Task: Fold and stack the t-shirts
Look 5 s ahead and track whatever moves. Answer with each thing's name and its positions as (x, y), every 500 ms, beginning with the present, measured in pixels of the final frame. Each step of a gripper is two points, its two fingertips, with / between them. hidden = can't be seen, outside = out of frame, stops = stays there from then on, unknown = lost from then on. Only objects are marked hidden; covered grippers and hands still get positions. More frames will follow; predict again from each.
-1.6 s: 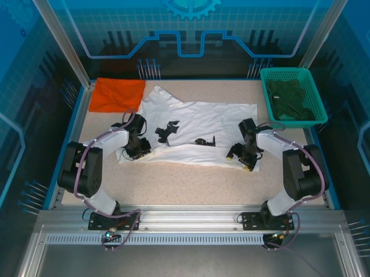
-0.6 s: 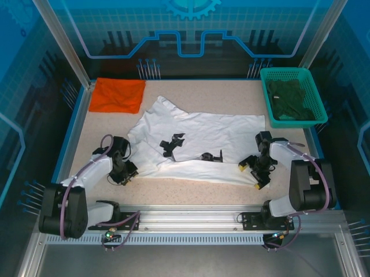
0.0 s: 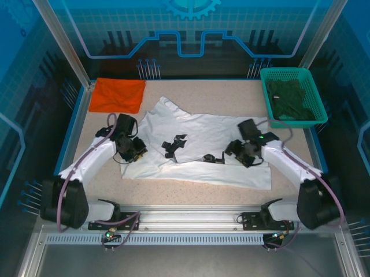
robot's left gripper: (141, 156)/(144, 153) (141, 169)/(143, 167) (138, 175)/(141, 173) (132, 184)/(136, 180) (139, 172)/(141, 169) (137, 181)/(139, 179) stops
robot's right gripper: (229, 153)/(240, 161) (187, 170)/(196, 170) (188, 174)/(199, 174) (188, 178)/(201, 176) (161, 170)/(170, 166) (159, 173)/(166, 169) (158, 177)/(166, 171) (161, 178)/(168, 173) (165, 175)/(166, 174) (168, 163)/(170, 163) (175, 151)/(178, 150)

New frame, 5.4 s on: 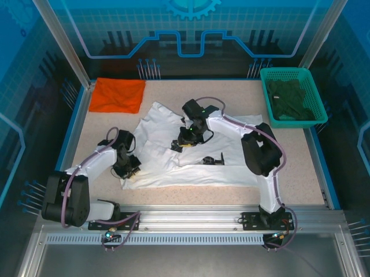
white t-shirt with black print: (194, 151) (193, 150) (192, 150) (191, 150) (190, 150) (190, 150) (190, 150) (186, 154) (183, 158) stops
robot's left gripper: (134, 174)/(136, 173) (145, 156)/(148, 155) (135, 163)/(139, 160) (128, 147)/(132, 143) (122, 154)/(126, 151) (118, 139)/(124, 135) (150, 164)/(156, 160) (143, 177)/(150, 172) (132, 188)/(141, 183) (133, 149)/(144, 141) (143, 113)/(151, 107)
robot's right gripper: (180, 145)/(184, 146) (170, 159)/(174, 160) (182, 152)/(191, 154) (201, 149)/(211, 151) (230, 146)/(239, 151) (231, 143)/(242, 148) (209, 161)/(221, 164) (206, 184)/(218, 184) (198, 197)/(211, 194) (198, 179)/(212, 177) (218, 143)/(231, 146)

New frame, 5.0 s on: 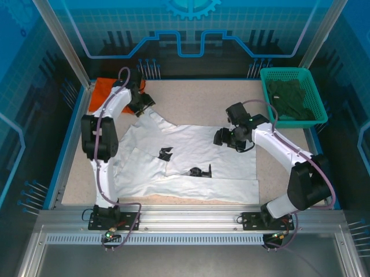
robot's left gripper: (143, 113)/(151, 107) (142, 109)/(149, 104) (141, 114)/(148, 110) (143, 108)/(149, 104) (144, 110)/(148, 108) (146, 110)/(146, 110) (148, 104)/(148, 104) (145, 101)/(150, 98) (144, 108)/(148, 106) stops
robot's right gripper: (217, 143)/(231, 146) (224, 122)/(237, 127) (222, 129)/(233, 133) (222, 130)/(233, 134) (223, 131)/(235, 135) (235, 127)/(246, 131) (240, 122)/(252, 126) (242, 119)/(254, 123) (243, 120)/(255, 124) (244, 120)/(255, 125) (246, 122)/(257, 126)

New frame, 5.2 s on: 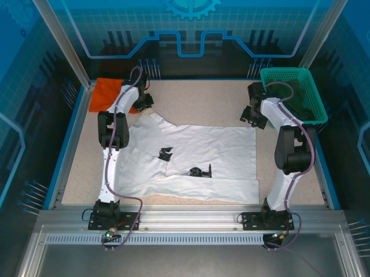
white t-shirt with black print: (182, 160) (182, 160) (182, 160) (182, 160) (182, 160) (182, 160) (182, 160) (182, 160) (183, 165) (182, 171) (182, 172)
robot's left gripper: (145, 109)/(147, 108) (145, 109)/(147, 109) (147, 102)/(147, 102) (149, 106)/(149, 106) (151, 108)/(151, 108) (150, 106)/(151, 106) (147, 109)/(148, 108) (143, 111)/(144, 111) (125, 134)/(126, 133) (124, 151)/(124, 150) (118, 163)/(120, 161)
robot's right gripper: (246, 121)/(258, 126) (246, 121)/(258, 125) (248, 121)/(260, 125) (249, 125)/(259, 129) (249, 128)/(256, 130) (249, 127)/(252, 128) (248, 125)/(248, 125) (245, 122)/(245, 122) (252, 132)/(252, 132) (254, 146)/(255, 146) (257, 154)/(263, 158)

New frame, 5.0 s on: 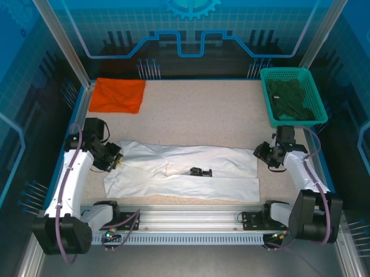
white t-shirt with black print: (182, 172) (182, 172) (182, 172) (185, 169) (186, 168) (185, 167) (183, 165) (183, 161) (186, 145) stops
robot's left gripper: (119, 163)/(120, 161) (114, 147)/(118, 142) (133, 148)/(137, 145) (122, 139)/(126, 137) (147, 131)/(151, 129) (129, 145)/(134, 142) (137, 133)/(140, 131) (143, 146)/(146, 144) (143, 130)/(150, 125) (138, 138)/(146, 132) (138, 161)/(146, 155)
robot's right gripper: (256, 154)/(262, 158) (255, 149)/(260, 153) (239, 151)/(244, 154) (241, 146)/(247, 151) (238, 143)/(245, 147) (245, 142)/(251, 146) (232, 140)/(239, 143) (225, 139)/(232, 142) (224, 114)/(233, 119) (191, 123)/(197, 126) (168, 147)/(173, 148)

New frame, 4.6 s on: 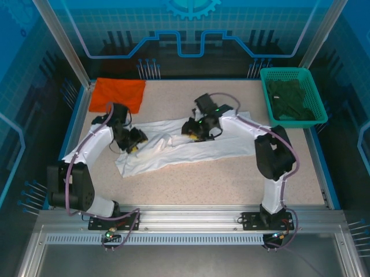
robot's left gripper: (138, 148)/(145, 142) (138, 161)/(146, 155) (137, 158)/(146, 152) (139, 155)/(145, 152) (142, 150)/(144, 148) (143, 155)/(145, 153) (140, 159)/(143, 157) (138, 166)/(143, 163) stops
robot's right gripper: (184, 134)/(190, 136) (166, 147)/(172, 149) (160, 149)/(166, 151) (163, 148)/(166, 149) (164, 144)/(166, 144) (171, 151)/(174, 151) (167, 155)/(174, 156) (164, 149)/(171, 150) (164, 149)/(170, 150) (169, 150)/(172, 151) (170, 148)/(175, 148)

